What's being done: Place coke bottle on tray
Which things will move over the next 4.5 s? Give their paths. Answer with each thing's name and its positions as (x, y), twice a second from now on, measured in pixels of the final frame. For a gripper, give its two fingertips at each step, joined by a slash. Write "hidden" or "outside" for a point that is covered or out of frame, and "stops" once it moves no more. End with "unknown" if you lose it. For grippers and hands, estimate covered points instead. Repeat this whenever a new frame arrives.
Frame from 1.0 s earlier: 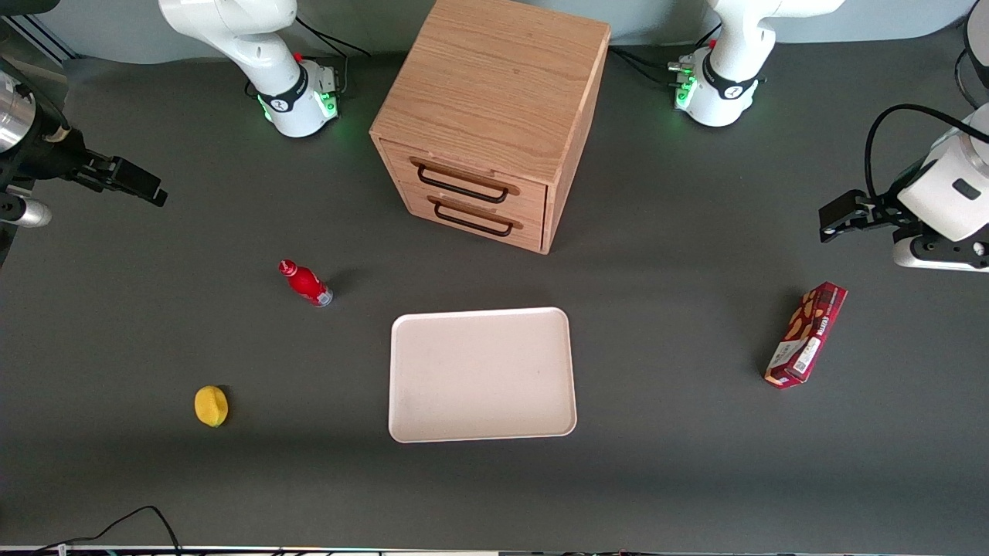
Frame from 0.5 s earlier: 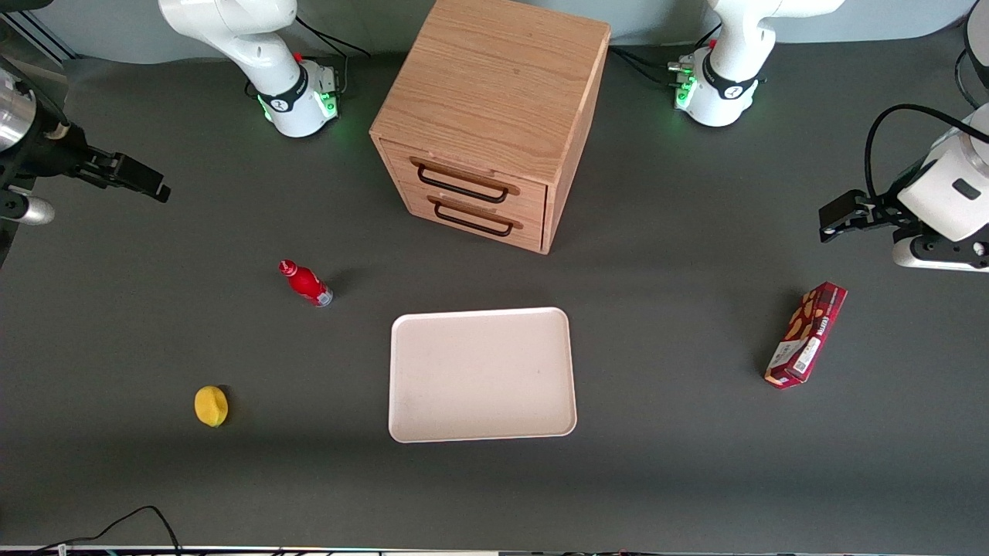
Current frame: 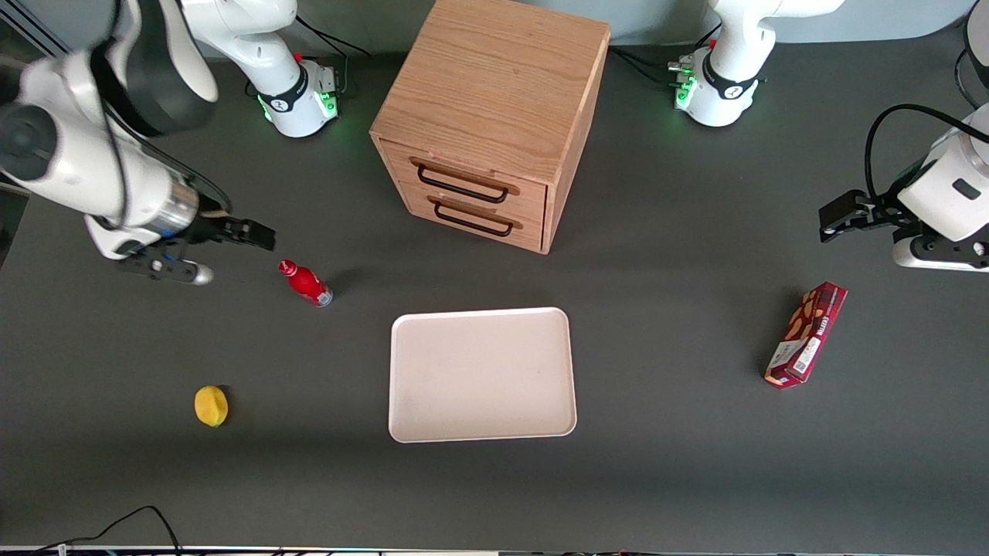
red coke bottle: (306, 284) (306, 284) (304, 284) (302, 284) (287, 284) (271, 283) (293, 307) (355, 355) (402, 394) (405, 402)
left gripper: (272, 247)/(274, 235) (304, 269)/(311, 256) (297, 270)/(303, 257) (290, 270)/(294, 258) (269, 272)/(274, 259) (248, 273)/(253, 260) (272, 298)/(277, 287) (340, 349)/(346, 340) (390, 387)/(396, 379) (378, 384)/(384, 374)

